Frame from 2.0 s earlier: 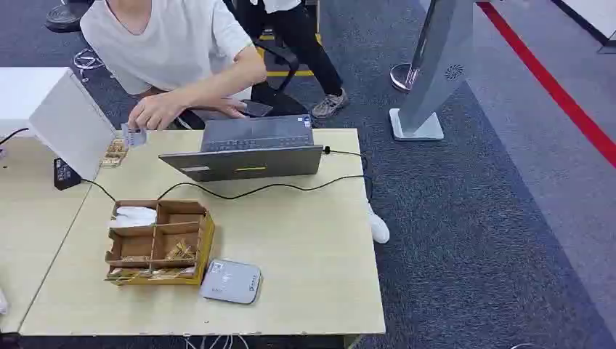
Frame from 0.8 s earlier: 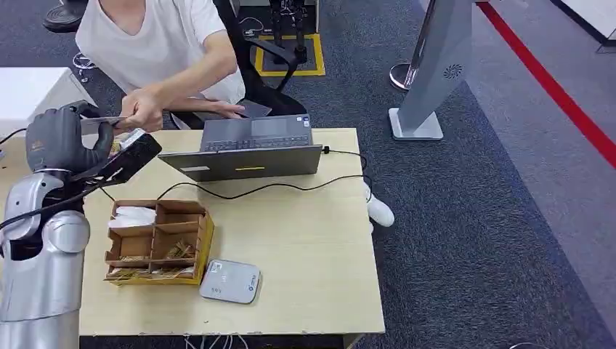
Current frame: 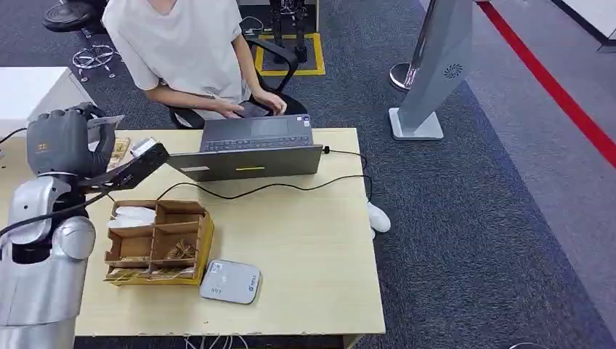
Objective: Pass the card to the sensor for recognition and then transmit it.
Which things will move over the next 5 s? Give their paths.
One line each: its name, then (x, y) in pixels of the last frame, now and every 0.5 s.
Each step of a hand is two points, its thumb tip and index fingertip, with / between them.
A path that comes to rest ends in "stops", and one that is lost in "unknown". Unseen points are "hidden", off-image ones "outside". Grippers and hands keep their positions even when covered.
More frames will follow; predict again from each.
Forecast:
white ID card: (104, 121) (159, 170) (204, 232) (210, 250) (209, 261) (208, 266) (206, 266) (207, 241) (161, 160) (145, 115) (157, 101)
robot hand: (107, 125)/(100, 115) (159, 173)/(156, 162) (208, 235)/(207, 226) (210, 253)/(211, 244) (210, 264)/(211, 255) (207, 270)/(209, 260) (205, 270)/(207, 261) (207, 244)/(206, 234) (161, 165)/(157, 155) (145, 121)/(138, 98) (155, 109)/(146, 65)
human hand on the right: (272, 106)/(277, 114) (252, 107)/(257, 113) (258, 108)/(264, 115) (260, 107)/(266, 114) (260, 107)/(267, 114) (260, 107)/(267, 114) (260, 107)/(267, 114) (260, 107)/(267, 114) (252, 79)/(258, 89) (220, 74)/(223, 85) (175, 89)/(174, 98)

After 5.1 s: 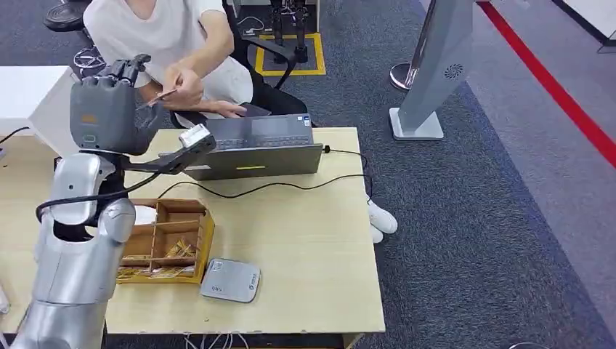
white ID card: (159, 98) (155, 141) (162, 145) stops
robot hand: (157, 106)/(147, 58) (183, 151)/(158, 71) (162, 262)/(177, 205) (142, 277)/(165, 220) (145, 288)/(169, 230) (163, 294)/(185, 237) (180, 302)/(198, 244) (180, 307)/(193, 248) (172, 309)/(181, 249) (167, 301)/(169, 240) (171, 297)/(170, 237)
human hand on the right: (167, 92)/(164, 100) (159, 125)/(167, 133) (218, 62)/(211, 75) (248, 93)/(251, 102) (260, 106)/(267, 113) stops

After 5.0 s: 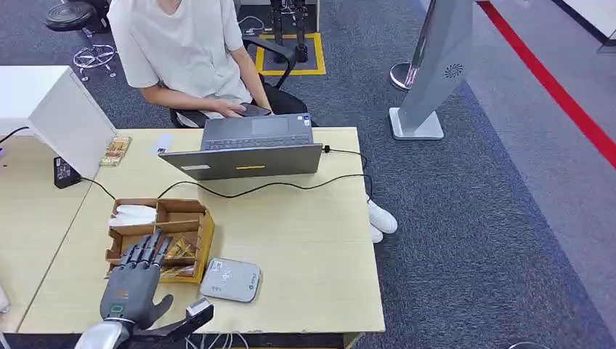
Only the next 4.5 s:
gold card: (167, 274) (166, 275) (165, 276) (153, 250) (129, 179) (115, 112) (131, 129) hidden (130, 210) (140, 247)
wooden organizer box: (160, 242) (154, 249) (148, 257) (148, 247) (150, 246) (150, 247) (150, 247) (150, 247) (148, 242) (148, 236)
robot hand: (171, 297)/(170, 237) (172, 289)/(171, 251) (172, 281)/(171, 264) (159, 255)/(161, 242) (132, 190)/(134, 176) (122, 118)/(120, 104) (141, 131)/(135, 106) (151, 153)/(120, 92) outside outside
human hand on the right: (262, 106)/(269, 113) (262, 106)/(269, 113) (262, 106)/(269, 113) (264, 107)/(272, 113) (256, 102)/(268, 112) (184, 76)/(187, 107) (144, 121)/(149, 135) (127, 174)/(135, 189) (128, 205)/(140, 216) (136, 241)/(148, 247)

